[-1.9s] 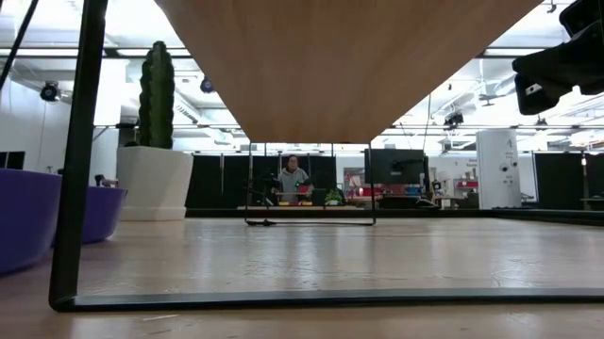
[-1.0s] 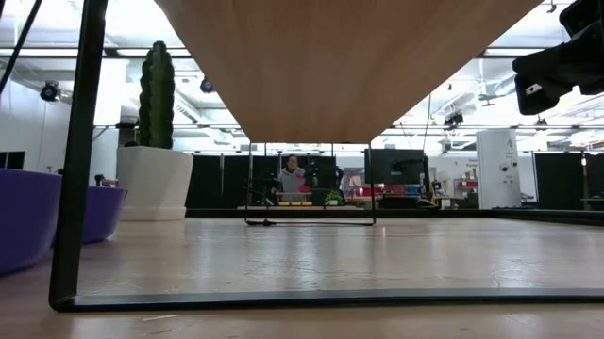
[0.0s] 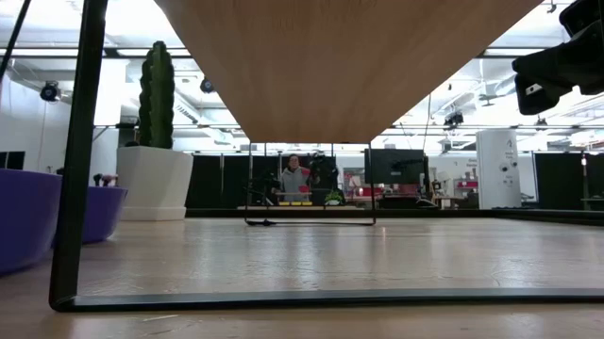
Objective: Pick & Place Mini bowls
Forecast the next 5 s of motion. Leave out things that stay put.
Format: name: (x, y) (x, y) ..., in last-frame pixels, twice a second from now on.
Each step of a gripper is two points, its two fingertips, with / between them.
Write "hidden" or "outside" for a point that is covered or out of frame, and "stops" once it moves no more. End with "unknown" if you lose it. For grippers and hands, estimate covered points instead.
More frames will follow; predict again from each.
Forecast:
purple mini bowl: (72, 215) (72, 215) (72, 215) (72, 215) (72, 215) (72, 215) (54, 192) (51, 119) (116, 17) hidden hidden
robot's left gripper: outside (139, 17)/(128, 7) (77, 106)/(58, 96) (32, 137)/(1, 129) (31, 162)/outside (26, 189)/outside (17, 184)/(17, 184) (45, 98)/(45, 98) outside outside outside

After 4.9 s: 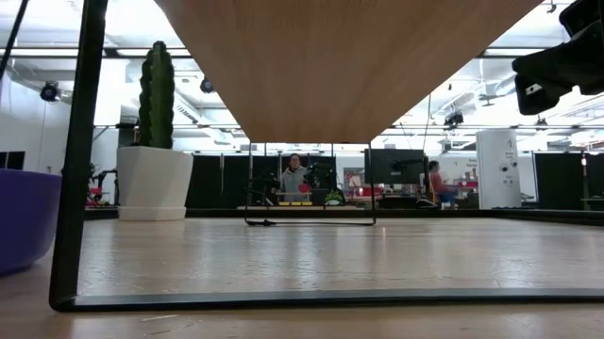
robot's left gripper: outside outside outside outside outside outside outside outside (78, 36)/(57, 21) outside outside

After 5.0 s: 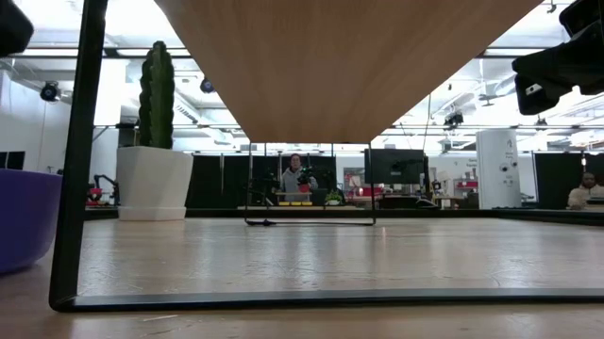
purple mini bowl: (13, 220) (21, 221) (39, 143) (57, 64) hidden hidden hidden hidden hidden hidden hidden

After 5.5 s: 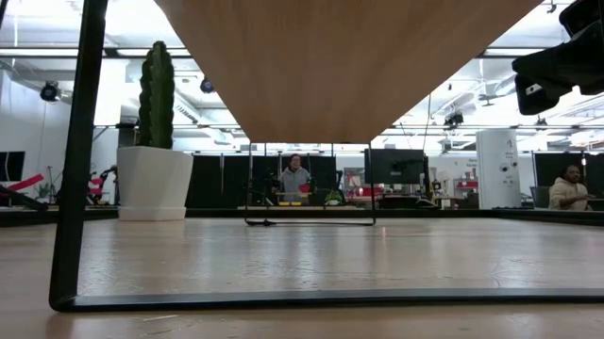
green mini bowl: hidden hidden hidden hidden hidden hidden hidden hidden (17, 79) (85, 38) (166, 28)
robot's left gripper: outside outside outside outside outside outside outside outside outside outside (182, 2)/(182, 2)

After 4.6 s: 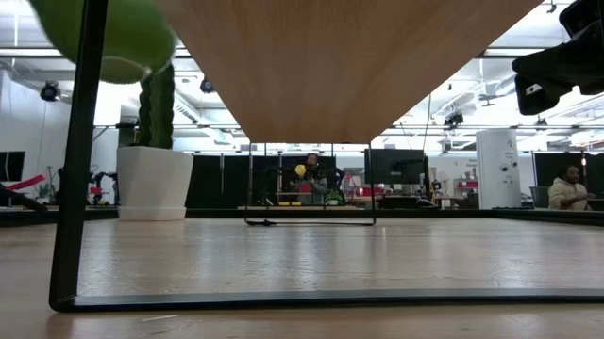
green mini bowl: (102, 28) (166, 28) hidden hidden hidden hidden hidden hidden hidden hidden hidden
robot's left gripper: outside (197, 1)/(197, 1) outside (288, 3)/(288, 3) (312, 19)/(312, 19) (316, 35)/(316, 35) (313, 38)/(313, 38) (308, 54)/(308, 54) (312, 54)/(310, 54) (305, 42)/(302, 43) outside

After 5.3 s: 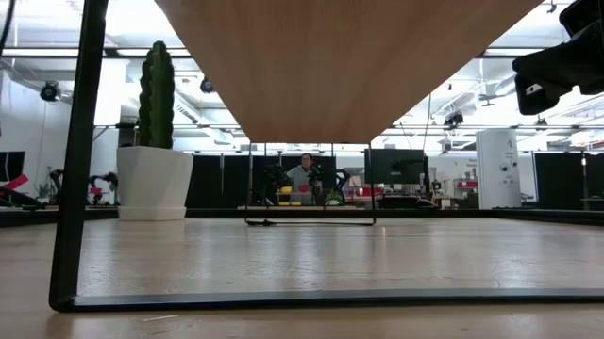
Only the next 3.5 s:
robot's left gripper: outside outside (163, 13)/(163, 13) (163, 47)/(163, 47) (160, 93)/(160, 93) stops

